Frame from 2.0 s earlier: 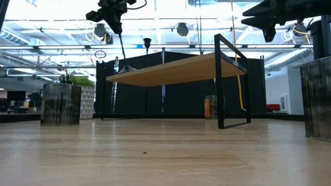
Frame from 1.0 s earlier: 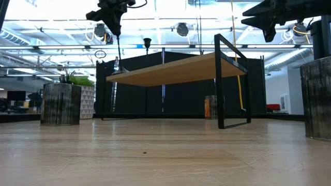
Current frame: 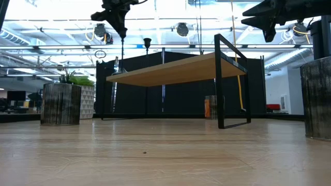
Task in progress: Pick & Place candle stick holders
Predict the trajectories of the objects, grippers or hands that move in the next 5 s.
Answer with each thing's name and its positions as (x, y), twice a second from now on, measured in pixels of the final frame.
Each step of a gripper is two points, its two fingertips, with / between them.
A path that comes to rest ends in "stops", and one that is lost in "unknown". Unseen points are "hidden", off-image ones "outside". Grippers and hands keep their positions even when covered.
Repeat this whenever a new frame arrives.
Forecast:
robot's left gripper: (121, 35)/(124, 34) (119, 37)/(126, 34) (111, 24)/(120, 19) (96, 10)/(104, 3) (95, 11)/(105, 2) (76, 24)/(88, 17) (90, 25)/(101, 14) (111, 20)/(121, 1) (106, 34)/(114, 16) (90, 30)/(92, 9) (86, 30)/(86, 8)
robot's right gripper: (242, 14)/(241, 21) (242, 14)/(241, 21) (242, 14)/(241, 21) (242, 14)/(241, 21) (242, 14)/(241, 21) (242, 14)/(241, 21) (242, 14)/(241, 21) (243, 11)/(242, 18) outside outside outside

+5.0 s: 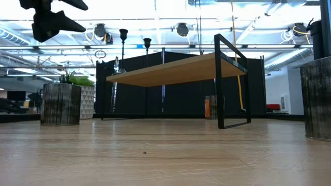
robot's left gripper: (86, 30)/(86, 8) (86, 29)/(86, 8) (85, 29)/(86, 8) (85, 30)/(86, 8) (86, 28)/(87, 6) (88, 24)/(88, 1) stops

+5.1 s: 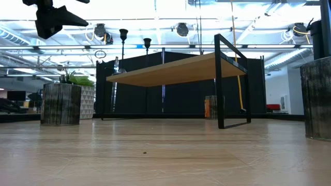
black candlestick holder: hidden hidden hidden hidden (317, 32) hidden (161, 2) (160, 3) (157, 5) (154, 7) (154, 8)
robot's left gripper: (88, 24)/(88, 1) (88, 24)/(88, 1) (88, 23)/(88, 1) (89, 23)/(88, 0) (89, 23)/(88, 1) (89, 23)/(88, 1) (90, 22)/(88, 0) outside outside (168, 3)/outside (181, 10)/(188, 2)

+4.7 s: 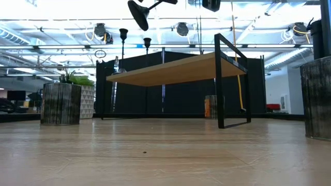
black candlestick holder: (153, 7) (154, 9) (156, 10) (154, 14) (153, 22) (160, 19) (164, 28) (158, 40) (152, 45) (149, 47) (148, 49)
robot's left gripper: (178, 3)/outside (179, 12)/(184, 5) (183, 8)/(183, 8) (179, 13)/(179, 13) (174, 18)/(174, 18) (176, 9)/(176, 8) (174, 19)/(175, 18) (162, 38)/(163, 38) (157, 44)/(157, 44) (155, 48)/(155, 48) (154, 49)/(155, 49)

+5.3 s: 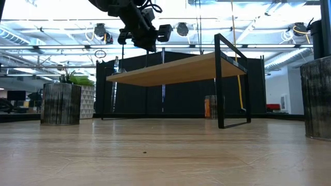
robot's left gripper: (154, 50)/(156, 50) (153, 50)/(156, 50) (152, 51)/(156, 51) (148, 48)/(158, 49) (148, 41)/(158, 41) (145, 27)/(155, 26) outside outside (73, 22)/(83, 11) (45, 34)/(57, 30) (46, 34)/(58, 29)
robot's right gripper: outside outside outside outside outside outside outside outside outside outside/(314, 6) outside

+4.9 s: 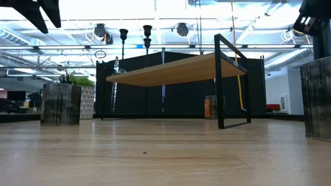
robot's left gripper: (46, 34)/(58, 29) (52, 32)/(64, 25) (55, 33)/(68, 26) (62, 35)/(73, 30) (66, 38)/(76, 33) (70, 48)/(81, 46) (53, 62)/(66, 64) (34, 79)/(50, 84) (40, 99)/(53, 101) (48, 101)/(48, 101) (51, 97)/(51, 97)
robot's right gripper: outside/(303, 7) outside outside/(274, 7) (274, 12)/(270, 18) (278, 19)/(274, 25) (280, 43)/(276, 49) (283, 41)/(279, 47) stops

